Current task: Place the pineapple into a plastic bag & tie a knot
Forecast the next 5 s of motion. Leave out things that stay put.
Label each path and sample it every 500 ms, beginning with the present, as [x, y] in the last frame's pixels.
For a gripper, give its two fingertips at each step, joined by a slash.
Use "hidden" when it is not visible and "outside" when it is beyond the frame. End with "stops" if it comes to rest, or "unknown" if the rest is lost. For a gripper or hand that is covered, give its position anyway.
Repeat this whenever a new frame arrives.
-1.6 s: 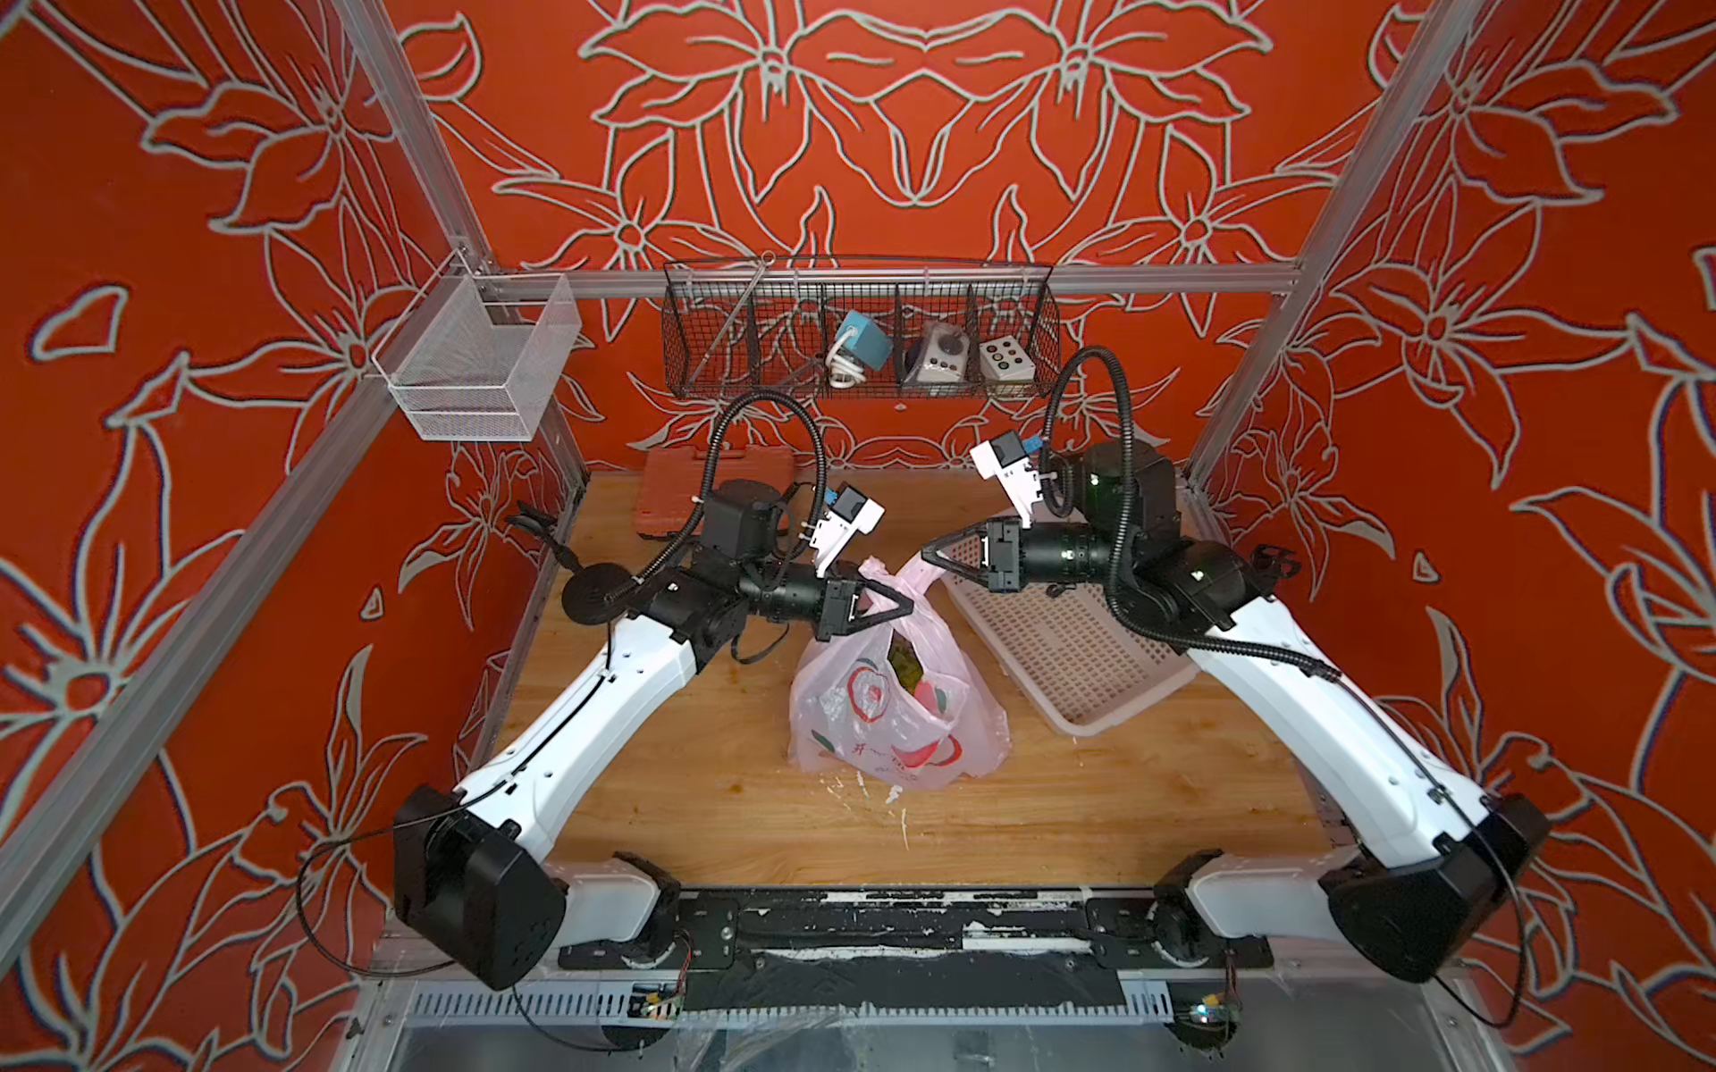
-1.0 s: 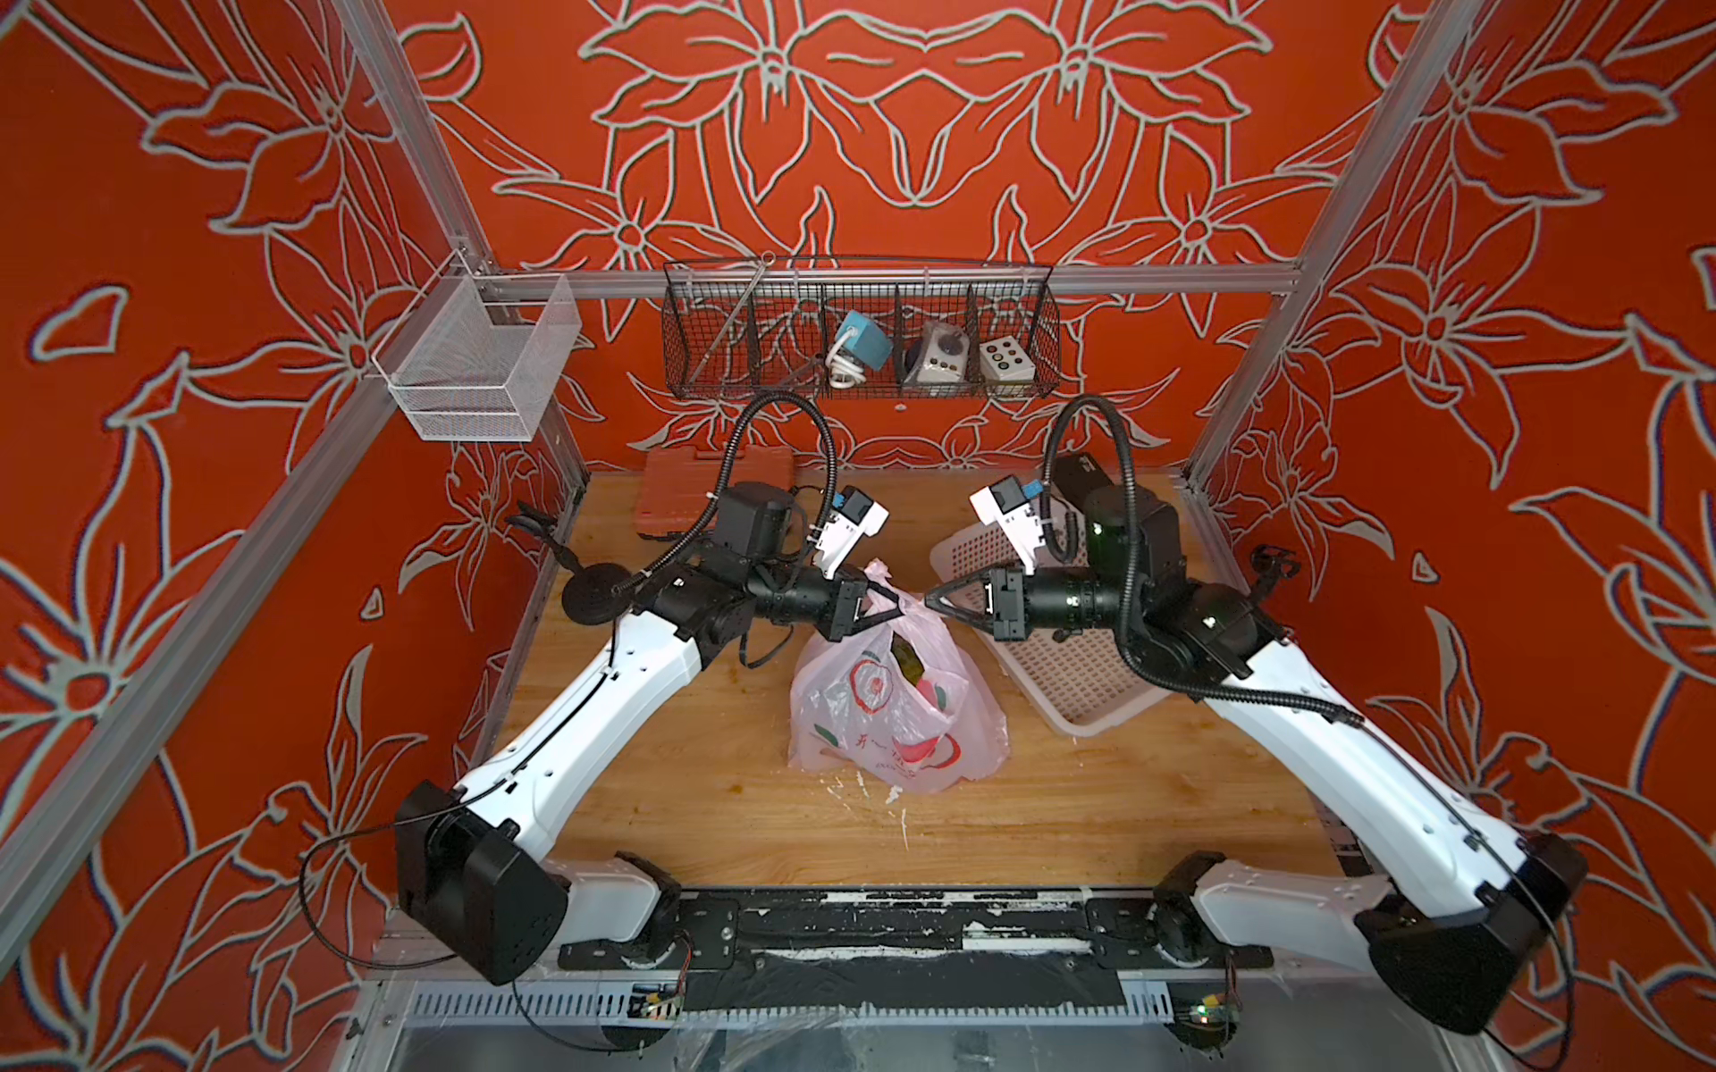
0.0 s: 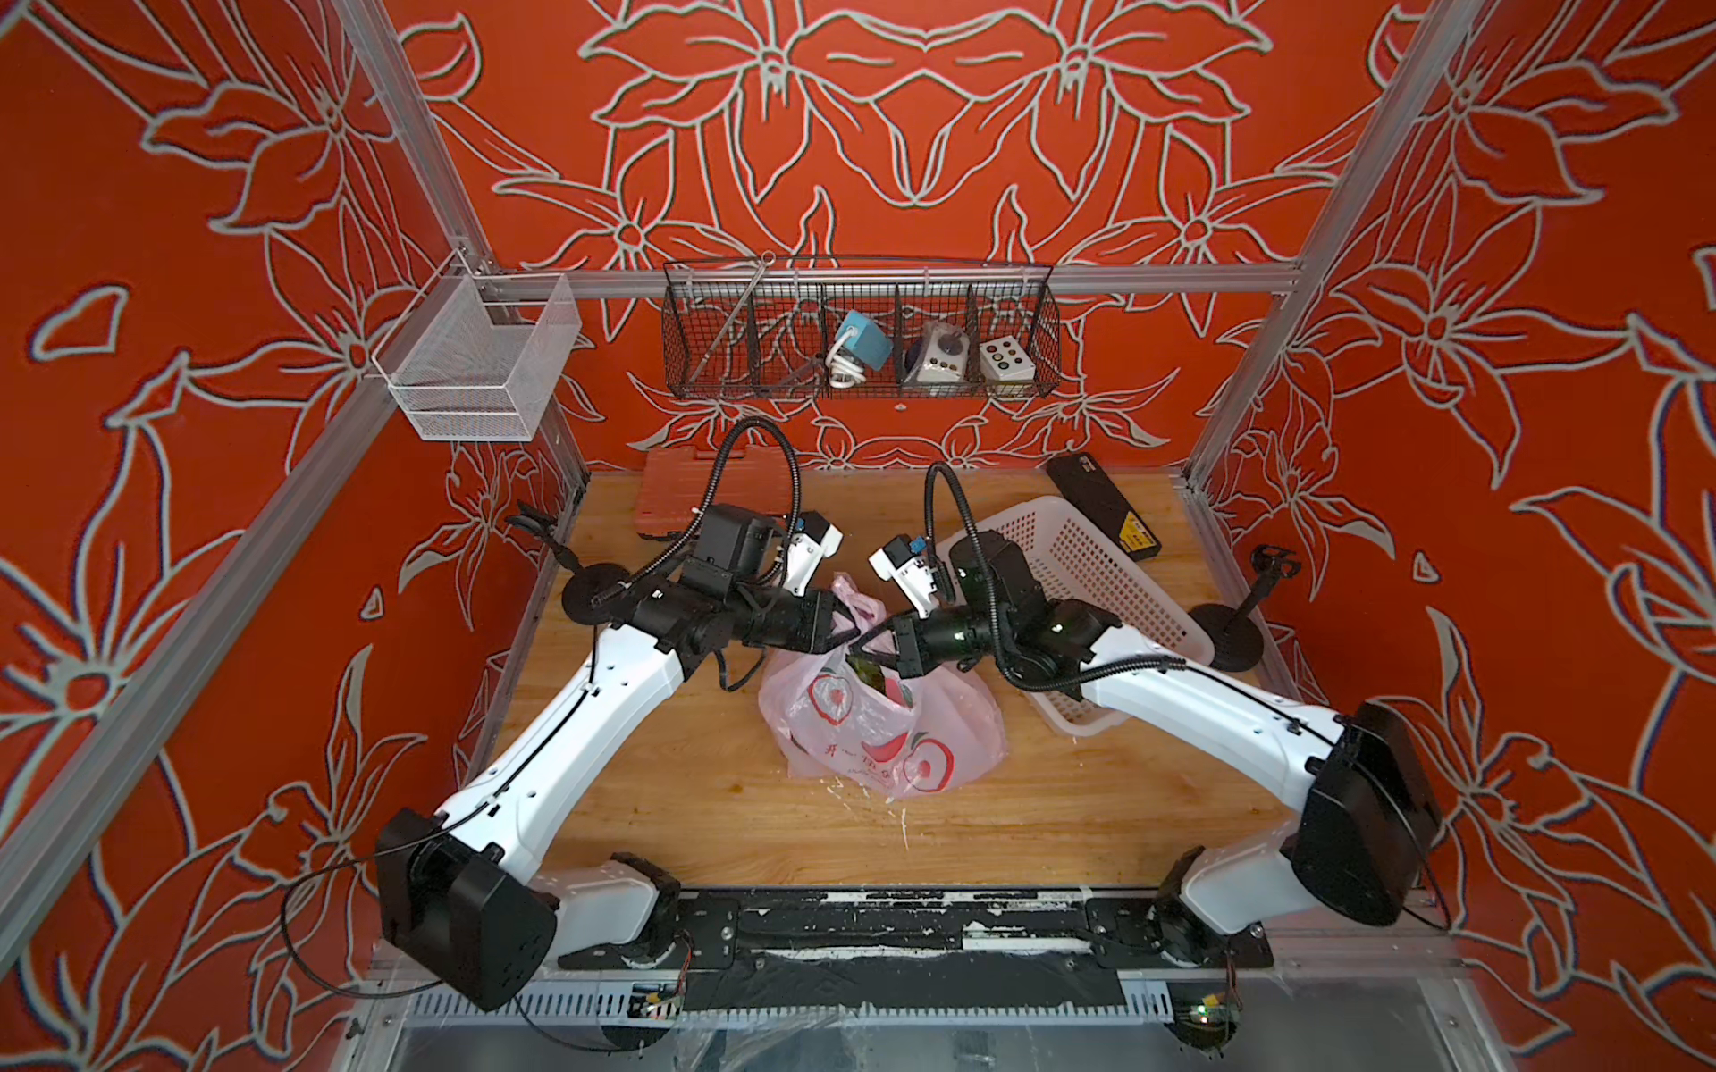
robot's left gripper: [854, 626]/[864, 628] [856, 633]/[873, 636] [865, 631]/[875, 631] [879, 637]/[881, 637] [905, 618]/[906, 619] [907, 609]/[907, 610] [904, 626]/[905, 627] stops
robot's right gripper: [851, 650]/[852, 649] [857, 653]/[858, 653] [859, 660]/[860, 660] [862, 667]/[872, 660] [955, 598]/[980, 571] [927, 589]/[942, 568] [900, 620]/[903, 599] [898, 650]/[897, 634] [909, 660]/[906, 642] [905, 665]/[903, 649] [936, 649]/[939, 623]

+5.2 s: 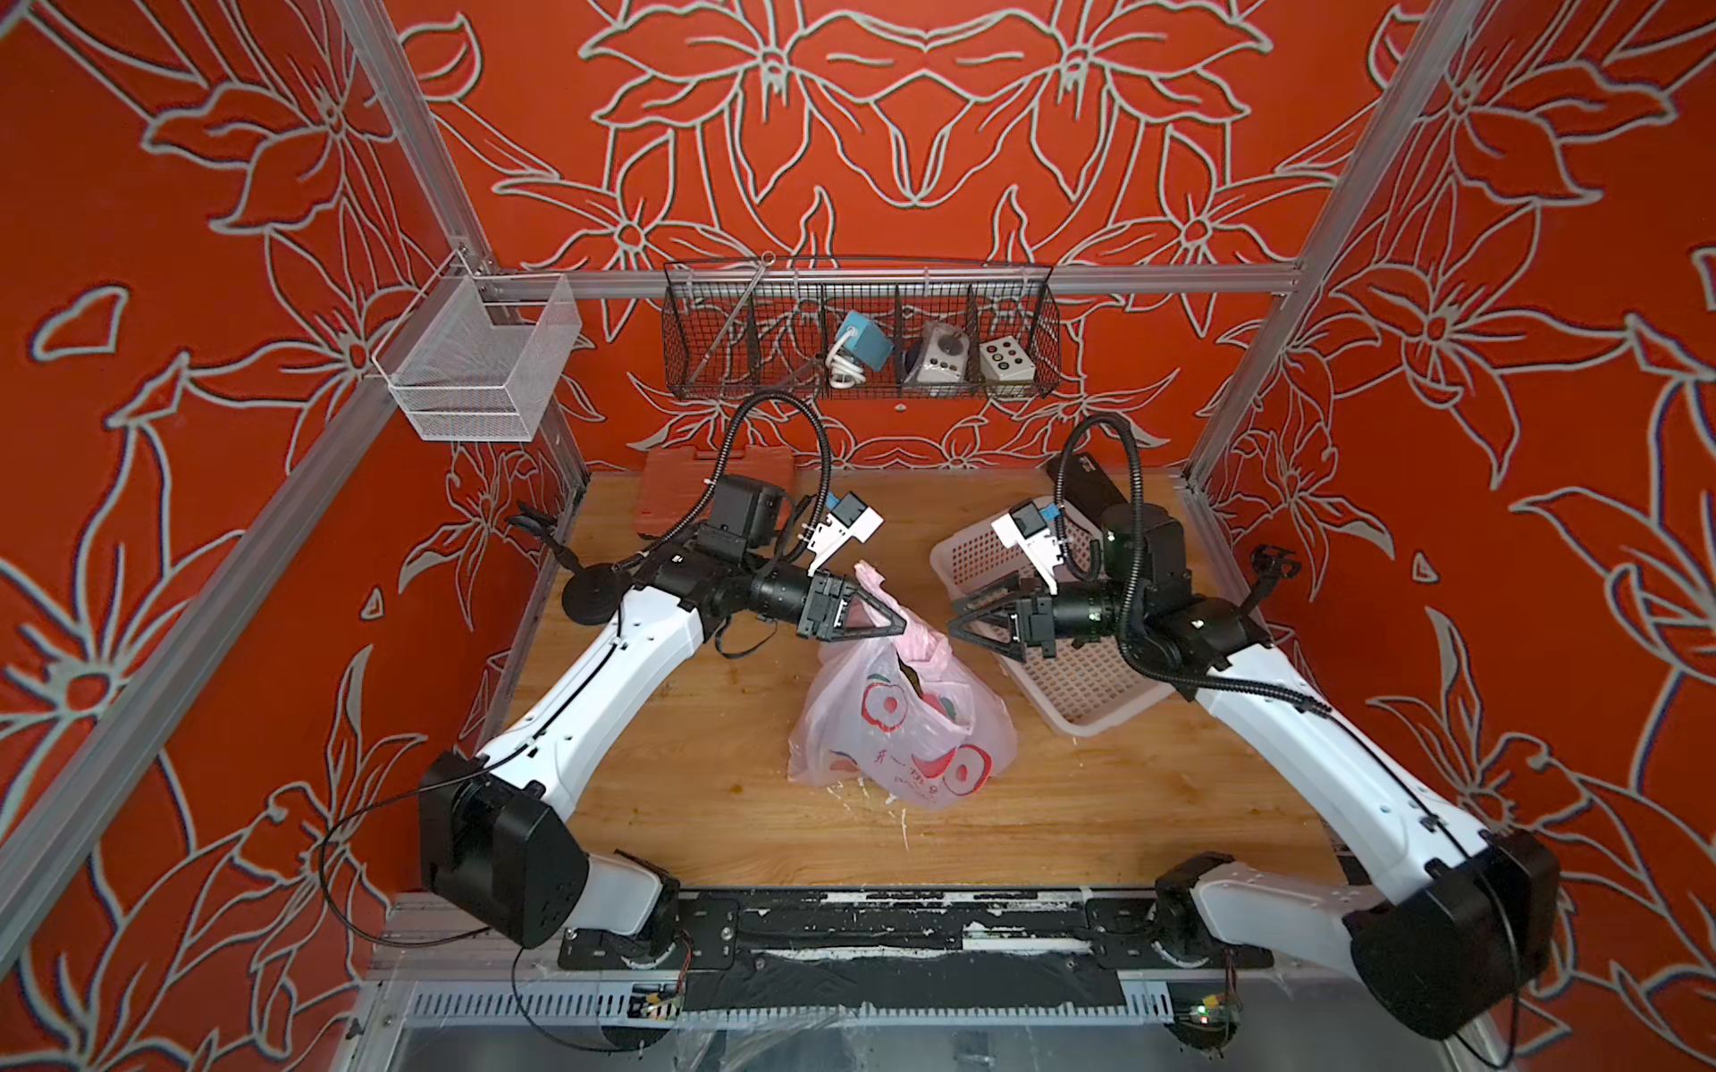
pink plastic bag: [901, 702] [901, 702] [898, 702] [894, 695] [886, 692] [866, 702] [850, 710] stops
robot's left gripper: [903, 627]/[903, 627] [903, 625]/[903, 625] [904, 626]/[904, 626] [906, 629]/[906, 629] [904, 626]/[904, 627] [902, 629]/[904, 631] [852, 613]/[873, 631] [821, 676]/[846, 680] [856, 657]/[858, 657] [844, 659]/[859, 666] [825, 650]/[858, 663]
robot's right gripper: [949, 628]/[954, 609] [929, 653]/[935, 634] [904, 653]/[914, 634] [885, 640]/[906, 612] [872, 633]/[886, 611] [847, 629]/[847, 629] [834, 620]/[834, 620] [834, 617]/[834, 617] [833, 616]/[833, 616] [846, 620]/[846, 620] [842, 628]/[842, 627]

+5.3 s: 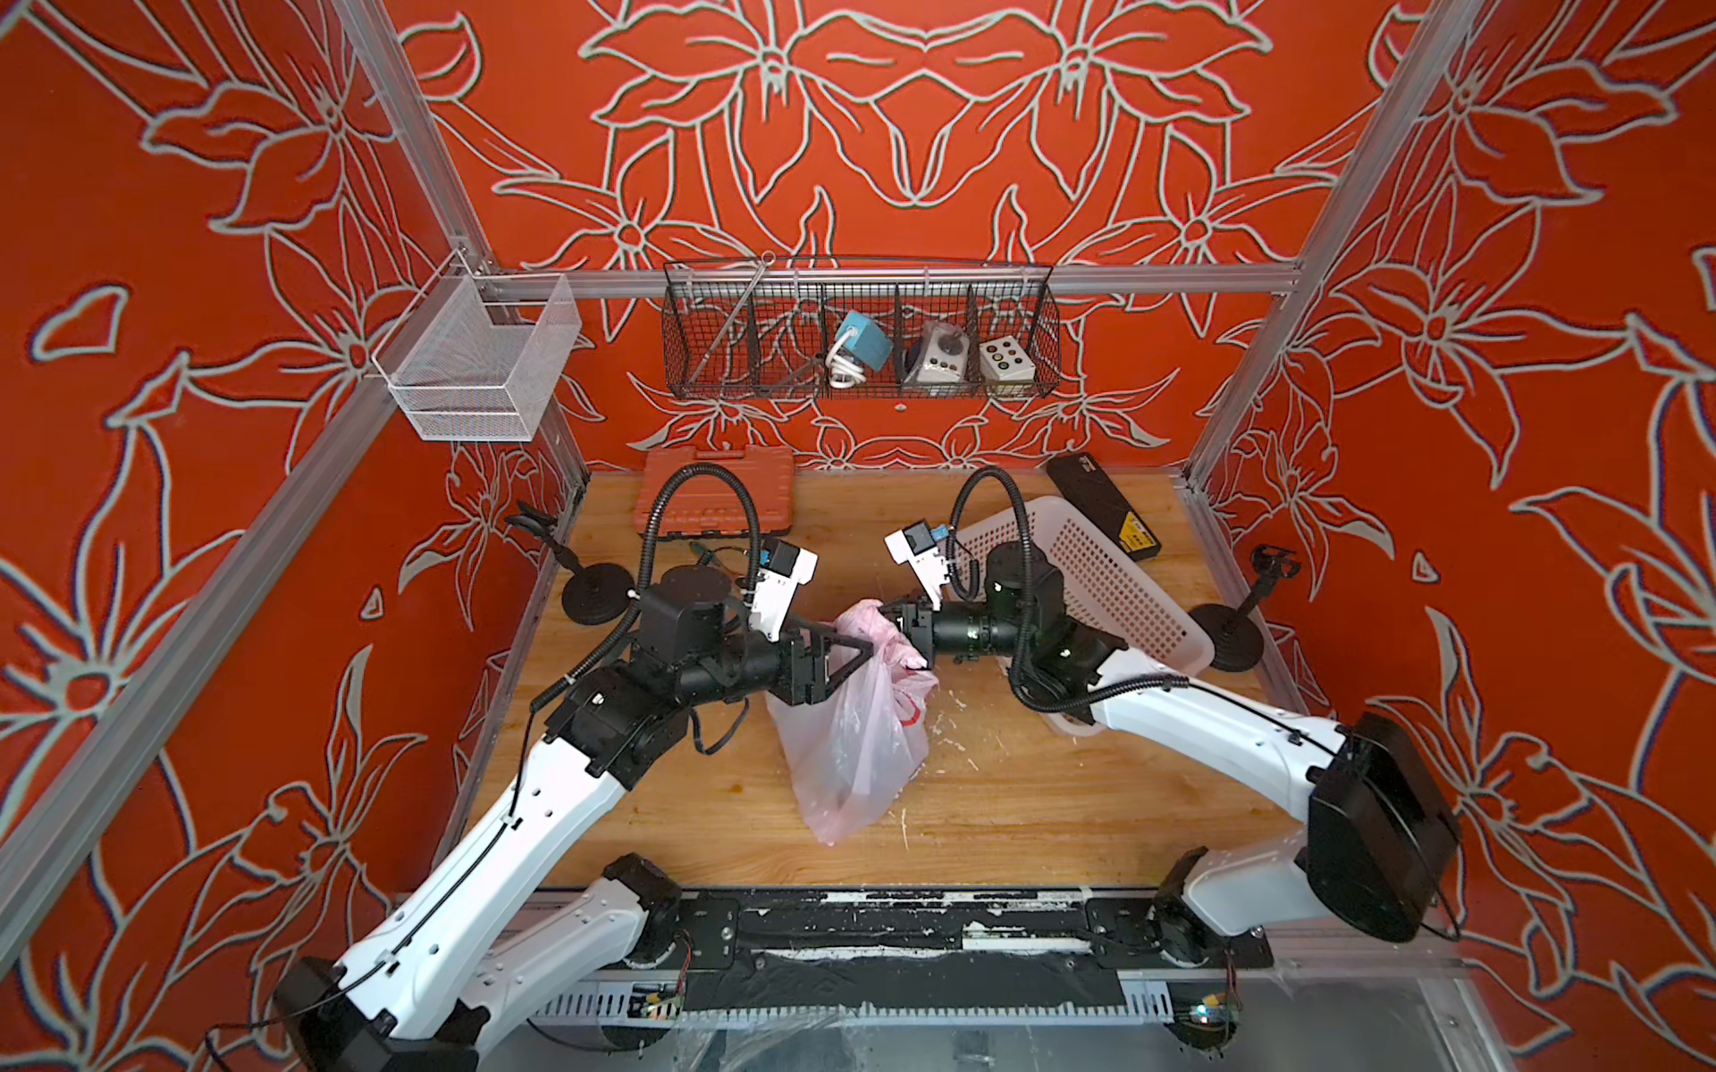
robot's left gripper: [839, 634]/[870, 649] [847, 645]/[849, 646] [846, 647]/[848, 648] [847, 649]/[853, 652] [849, 652]/[850, 652] [887, 657]/[888, 658] [897, 665]/[898, 665] [878, 687]/[889, 695] [807, 650]/[827, 663] [823, 626]/[841, 632] [841, 621]/[856, 627]
robot's right gripper: [842, 629]/[842, 629] [845, 634]/[845, 633] [853, 641]/[854, 640] [858, 641]/[858, 641] [863, 645]/[863, 644] [861, 633]/[862, 633] [840, 622]/[840, 622] [832, 595]/[832, 594] stops

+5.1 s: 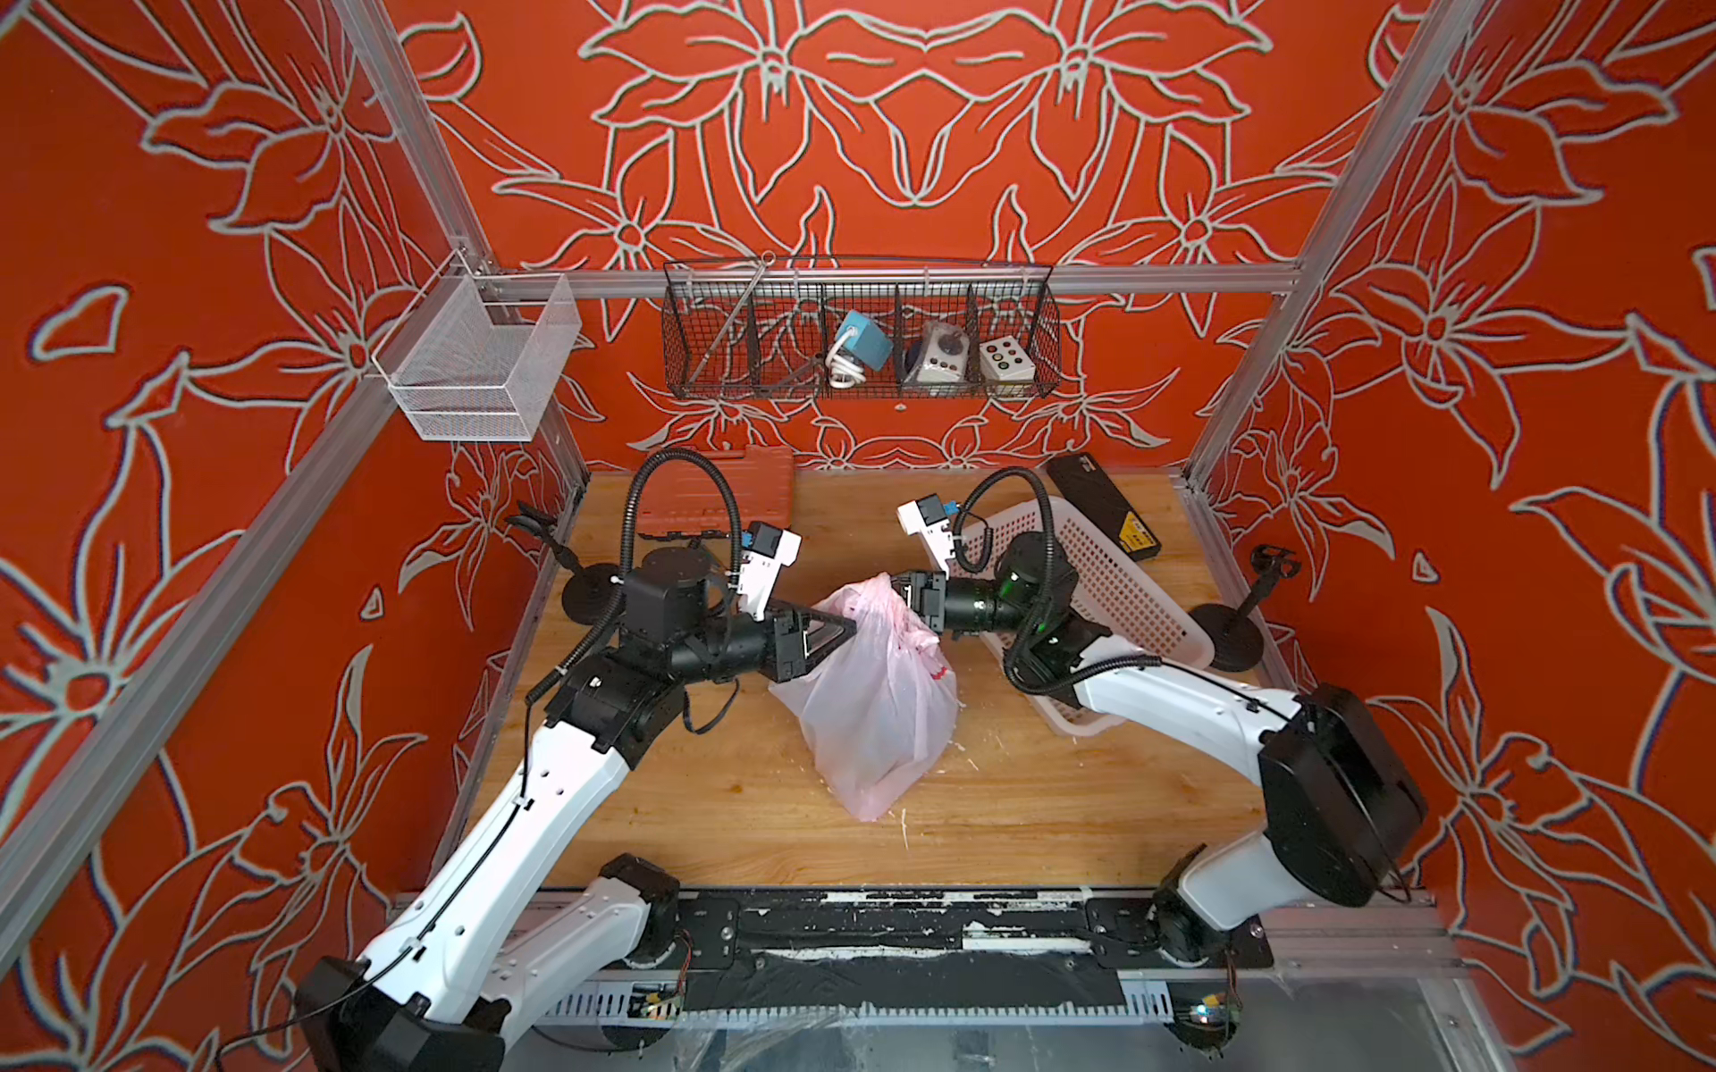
robot's left gripper: [837, 621]/[853, 627] [846, 618]/[860, 623] [857, 623]/[859, 624] [854, 634]/[855, 634] [843, 622]/[844, 622] [842, 624]/[843, 625] [835, 623]/[836, 623] [803, 611]/[804, 612] [775, 584]/[776, 584] [739, 577]/[740, 577] [722, 573]/[746, 561]
robot's right gripper: [844, 597]/[844, 597] [844, 603]/[844, 603] [848, 610]/[848, 610] [851, 622]/[855, 619] [932, 633]/[961, 615] [916, 655]/[931, 632] [918, 643]/[918, 643] [912, 647]/[912, 647] [915, 651]/[915, 651] [965, 698]/[965, 697] [972, 722]/[973, 721]

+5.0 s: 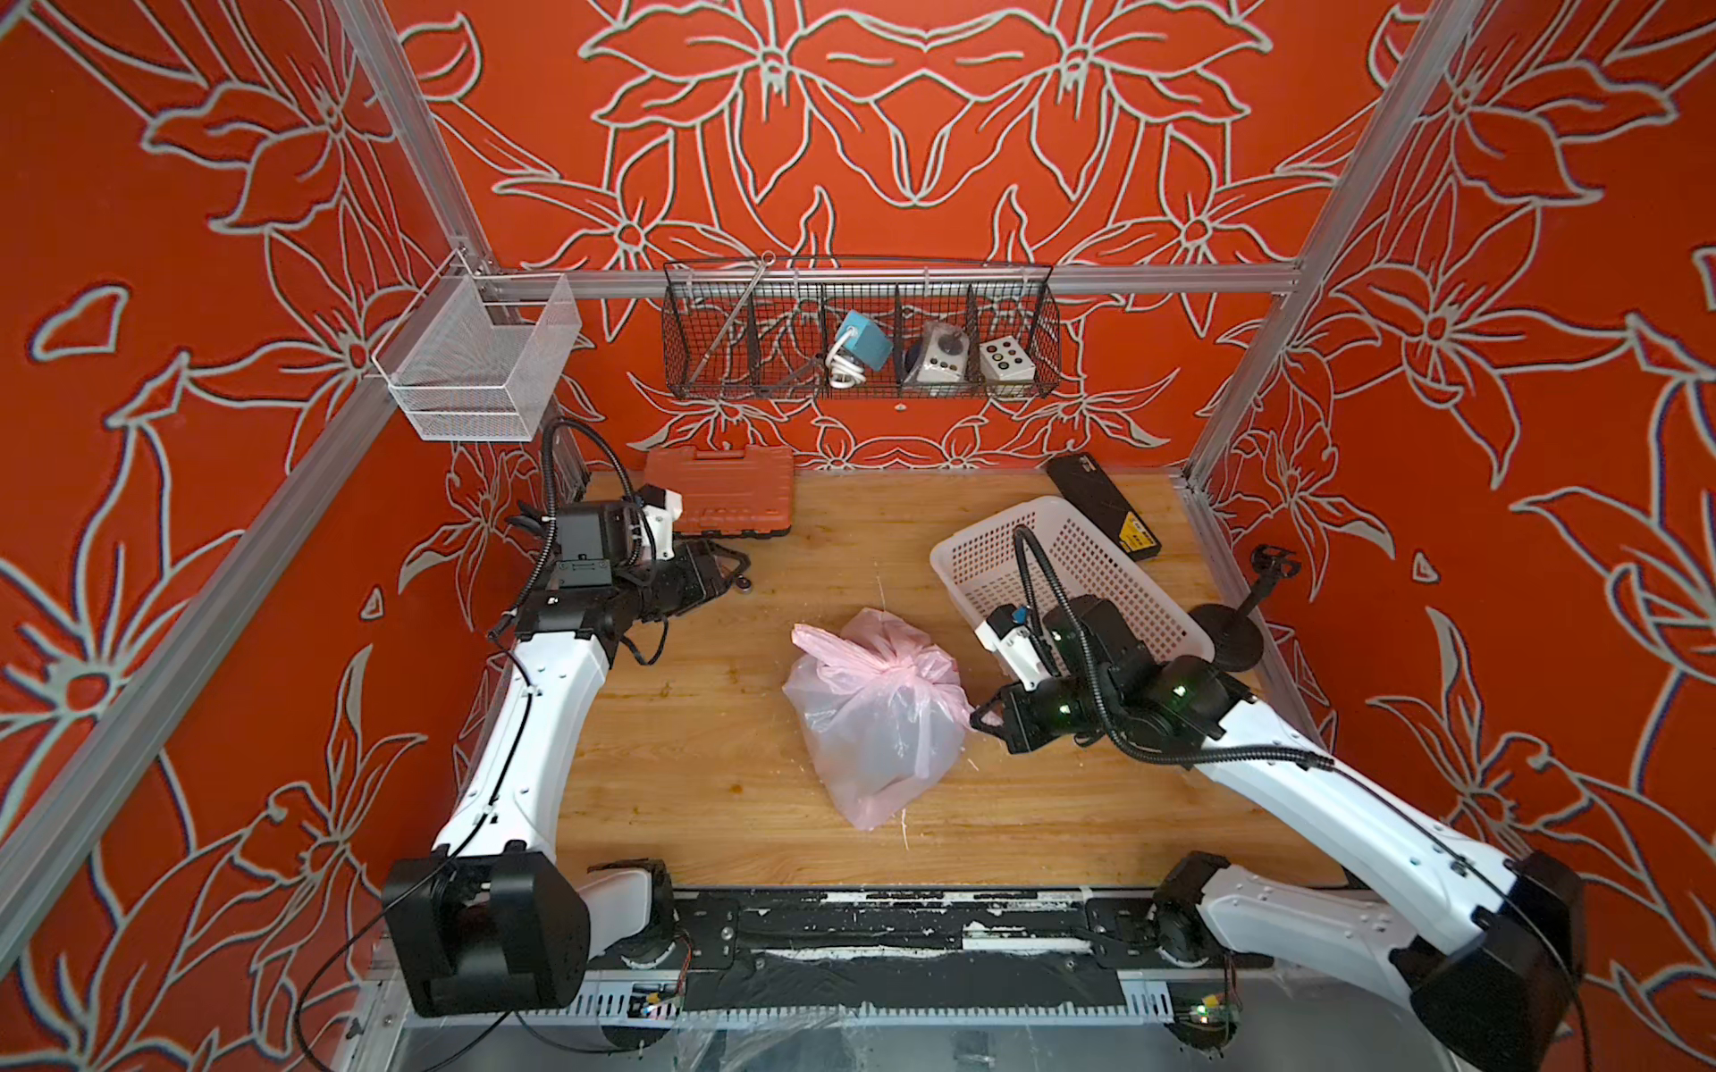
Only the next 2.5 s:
pink plastic bag: [877, 713] [825, 707] [767, 694] stops
robot's left gripper: [721, 573]/[746, 560] [734, 598]/[761, 583] [631, 524]/[690, 508] [603, 666]/[666, 639] [633, 648]/[693, 632] [651, 634]/[714, 624]
robot's right gripper: [973, 722]/[973, 721] [953, 692]/[1005, 674] [1048, 536]/[1124, 524] [1141, 632]/[1217, 637] [1110, 615]/[1181, 619] [1106, 609]/[1175, 613]

